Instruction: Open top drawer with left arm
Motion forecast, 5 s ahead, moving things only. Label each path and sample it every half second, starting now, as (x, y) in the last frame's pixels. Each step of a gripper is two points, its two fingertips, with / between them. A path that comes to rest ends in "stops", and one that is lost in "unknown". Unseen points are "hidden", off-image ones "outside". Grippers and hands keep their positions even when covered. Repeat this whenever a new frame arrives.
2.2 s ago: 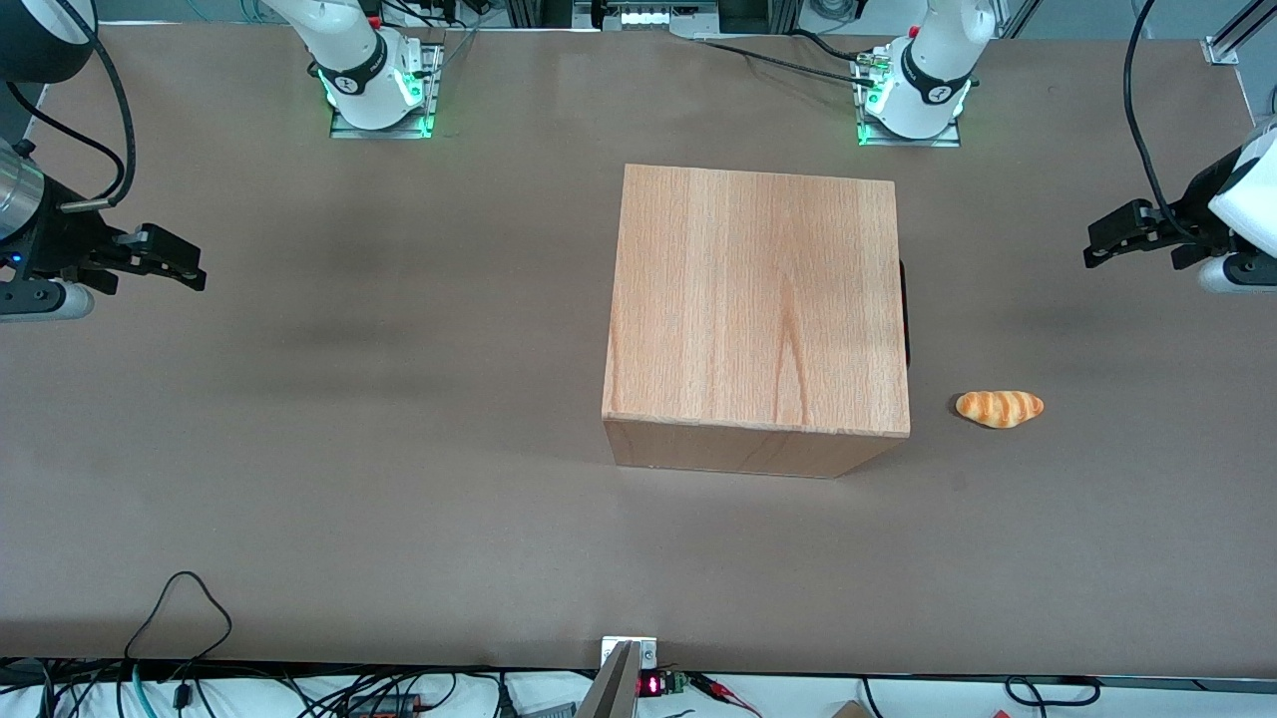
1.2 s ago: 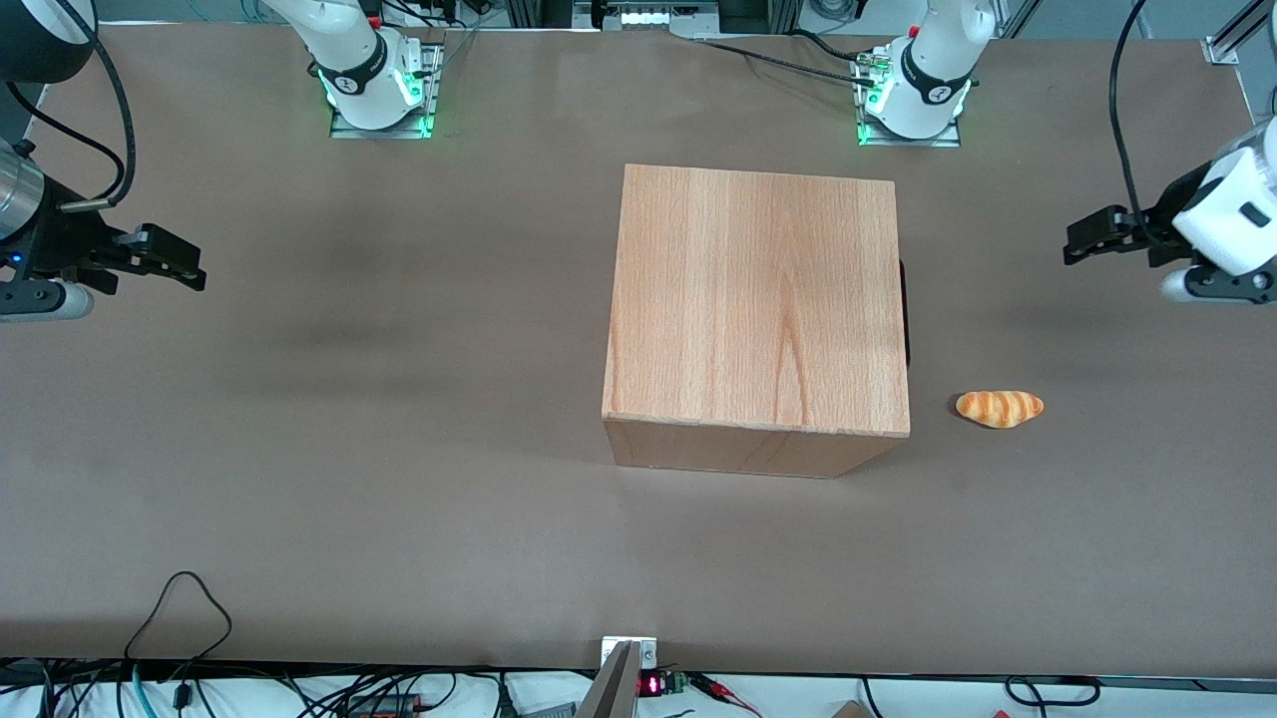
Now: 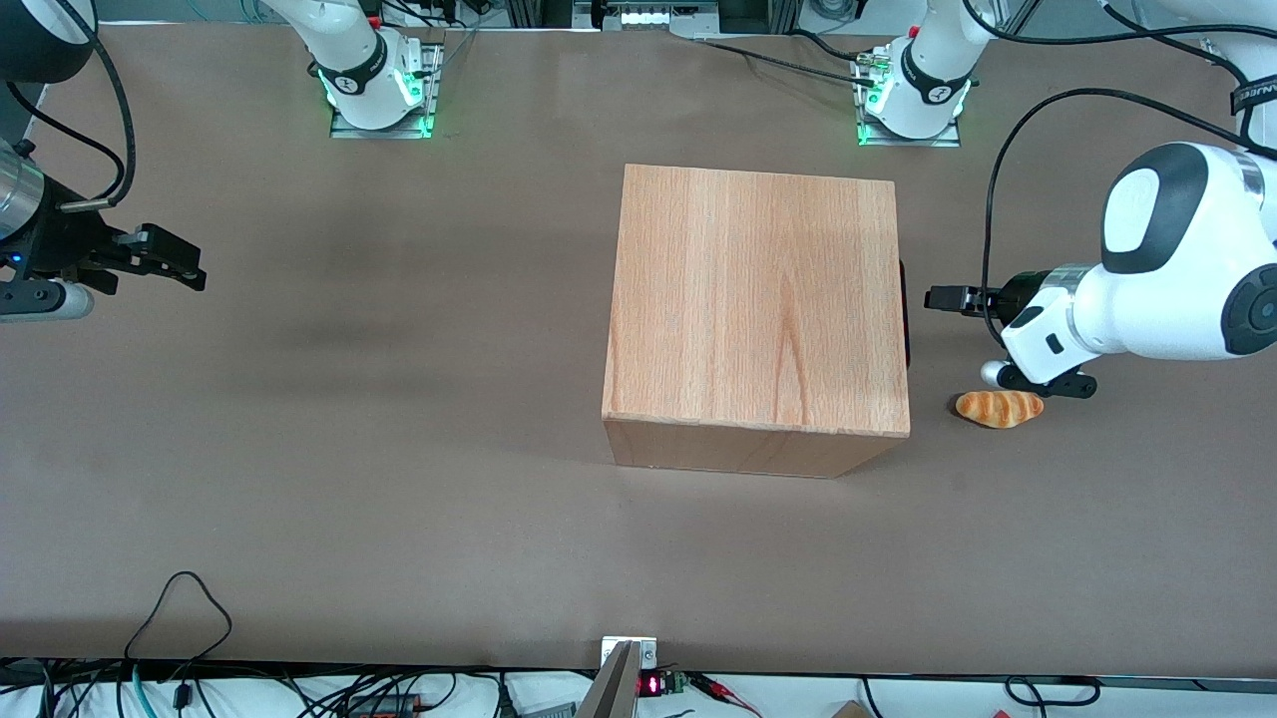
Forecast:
wooden top drawer with black handle: (778, 323) (778, 323) (778, 323) (785, 323) (794, 323) (815, 324) (842, 326) (871, 327) (894, 329) (910, 330) (922, 331)
gripper: (928, 300)/(985, 309) (909, 306)/(962, 314) (900, 314)/(953, 321) (893, 322)/(944, 328) (895, 326)/(946, 331) (928, 335)/(977, 336) (950, 342)/(998, 340) (979, 346)/(1029, 343) (1003, 348)/(1052, 344) (1010, 348)/(1059, 344) (1025, 349)/(1073, 343)

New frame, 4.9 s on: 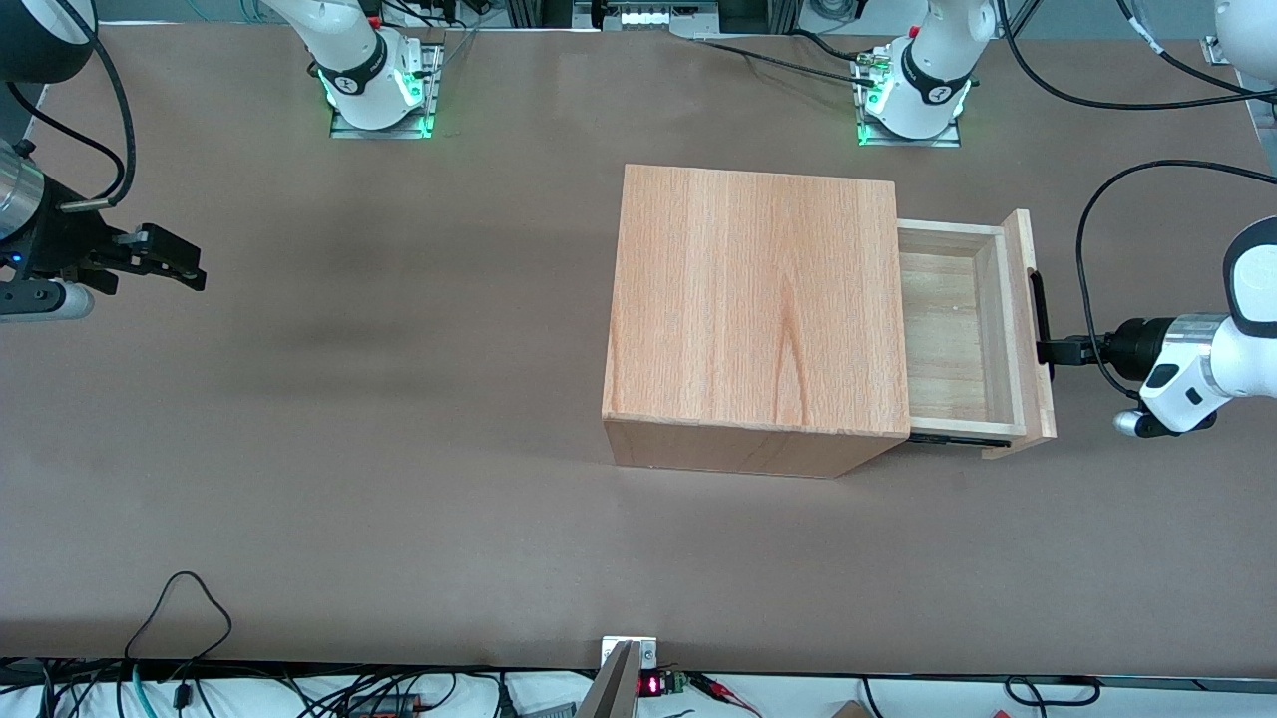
wooden top drawer with black handle: (918, 331) (935, 331) (947, 332) (958, 333) (971, 333) stops
gripper: (1022, 349)/(1070, 343) (1040, 350)/(1088, 343) (1052, 351)/(1099, 343) (1058, 351)/(1105, 343) (1073, 353)/(1120, 343) (1079, 354)/(1126, 343) (1081, 355)/(1128, 345) (1088, 364)/(1136, 353) (1092, 365)/(1141, 353) (1109, 357)/(1159, 346) (1126, 347)/(1178, 337)

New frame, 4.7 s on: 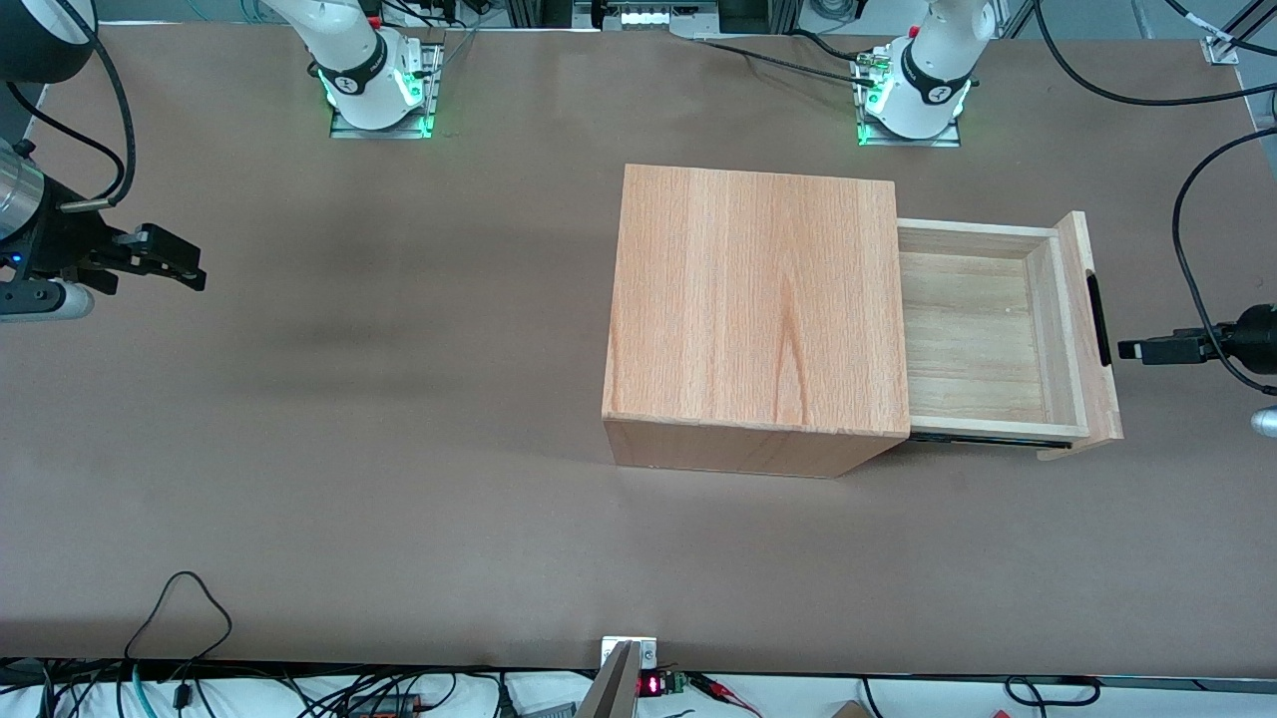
gripper: (1121, 350)/(1172, 339) (1133, 346)/(1185, 336) (1132, 333)/(1190, 327) (1129, 310)/(1200, 307) (1099, 294)/(1176, 291) (1085, 288)/(1163, 288) (1097, 275)/(1178, 274) (1097, 278)/(1178, 277) (1072, 260)/(1154, 262) stops

